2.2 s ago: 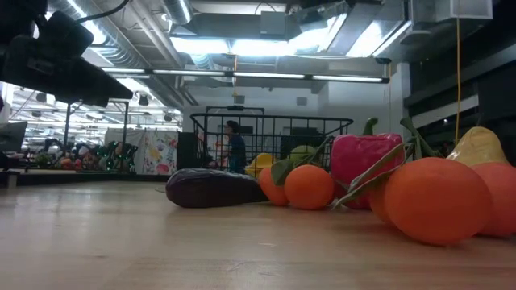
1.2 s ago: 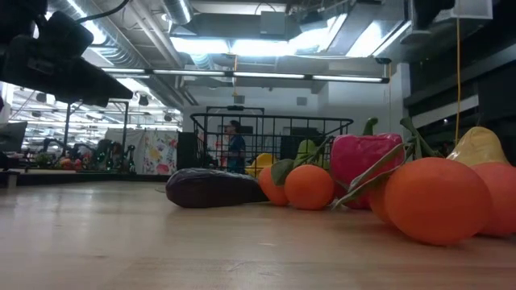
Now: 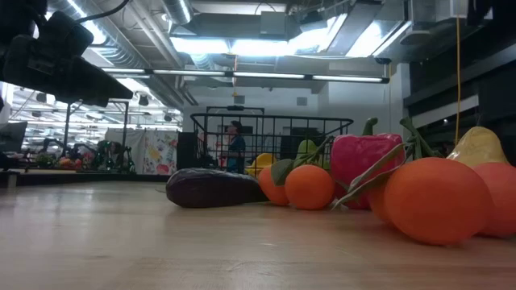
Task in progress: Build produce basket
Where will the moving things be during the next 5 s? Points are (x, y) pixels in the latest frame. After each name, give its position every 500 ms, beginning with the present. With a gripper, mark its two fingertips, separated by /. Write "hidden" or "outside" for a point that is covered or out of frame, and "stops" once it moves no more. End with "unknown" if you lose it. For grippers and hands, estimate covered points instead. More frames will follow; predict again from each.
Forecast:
yellow pear: (481, 169) (481, 169) (481, 169) (481, 169) (481, 169) (481, 169) (481, 169) (481, 169) (482, 169) (481, 155) (403, 54)
robot's right gripper: (502, 14)/(489, 28) outside/(499, 39) outside/(499, 39) outside outside/(493, 111) (514, 134)/(488, 126) (503, 131)/(482, 125) (493, 133)/(475, 127) (490, 132)/(484, 131) (491, 115)/(490, 115) (410, 14)/(410, 14)

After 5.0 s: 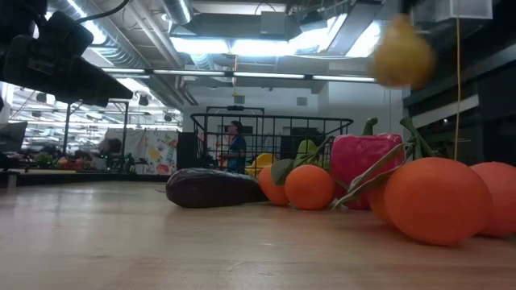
yellow pear: (403, 54) (295, 21) (275, 72) (255, 123) (239, 164) stops
bright yellow toy produce: (264, 169) (264, 169) (272, 169) (279, 169) (285, 168) stops
robot's right gripper: (410, 14)/(410, 14) outside outside outside/(254, 7) (294, 48)/(299, 55) (343, 23)/(345, 35) (375, 6)/(373, 19) (355, 20)/(358, 26) (364, 66)/(362, 73) (398, 98)/(392, 97) (388, 147)/(382, 144)

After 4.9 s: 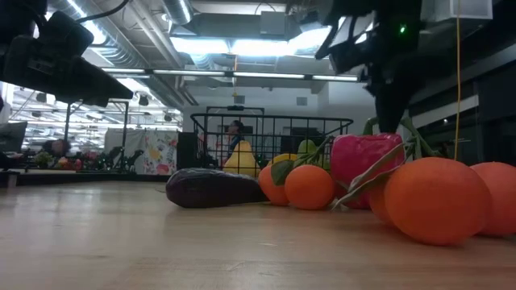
yellow pear: (242, 164) (242, 164) (242, 164) (242, 164) (242, 164) (242, 164) (238, 164) (230, 162) (241, 164) (252, 166) (260, 168)
red chili pepper: hidden hidden hidden hidden (448, 118) (343, 64) (263, 60) (244, 145) (241, 155) (237, 166) (234, 174)
robot's right gripper: (393, 139)/(387, 136) (413, 172)/(402, 164) (436, 208)/(418, 192) (431, 205)/(423, 198) (454, 148)/(449, 145) (324, 36)/(323, 38) (259, 45)/(261, 47) (253, 49)/(265, 62) (259, 50)/(270, 66) (305, 10)/(303, 39) (354, 50)/(345, 81)

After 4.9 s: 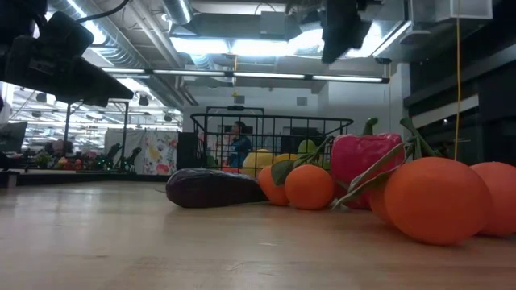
red bell pepper: (367, 168) (371, 167) (373, 166) (376, 162) (368, 116) (314, 56) (244, 52) (238, 105) (232, 157) (230, 168) (230, 168)
robot's right gripper: (347, 26)/(338, 58) (375, 125)/(374, 136) (390, 137)/(391, 141) (393, 140)/(393, 140) (403, 126)/(403, 126) (315, 19)/(315, 19) (268, 41)/(268, 41) (258, 47)/(264, 50) (328, 80)/(333, 78) (300, 101)/(306, 99) (299, 136)/(305, 135)

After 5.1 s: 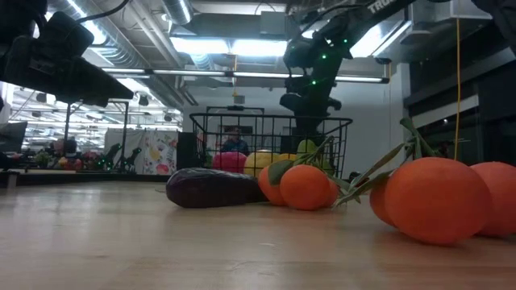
robot's right gripper: (298, 138)/(304, 137) (309, 140)/(314, 139) (294, 110)/(300, 112) (312, 130)/(317, 131) (312, 131)/(317, 131) (311, 136)/(316, 138) (306, 136)/(311, 136) (306, 135)/(310, 134) (296, 76)/(300, 84) (312, 66)/(310, 79) (302, 132)/(302, 137)

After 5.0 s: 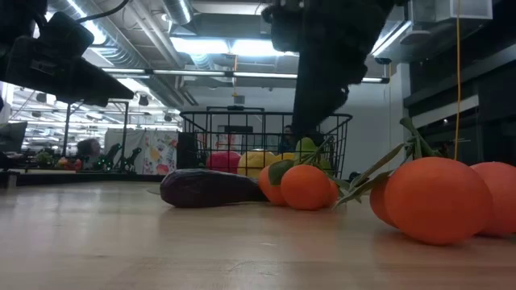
orange cluster with leaves: (298, 183) (297, 184) (297, 185) (296, 176) (258, 87) (245, 71) (255, 115) (261, 160) (262, 165) stops
robot's right gripper: (302, 132)/(302, 137) (315, 163)/(313, 165) (313, 165)/(312, 168) (311, 157)/(311, 157) (275, 69)/(275, 69) (257, 55)/(257, 55) (257, 75)/(259, 76) (241, 54)/(244, 61) outside/(221, 3) outside/(193, 7) (194, 145)/(189, 142)

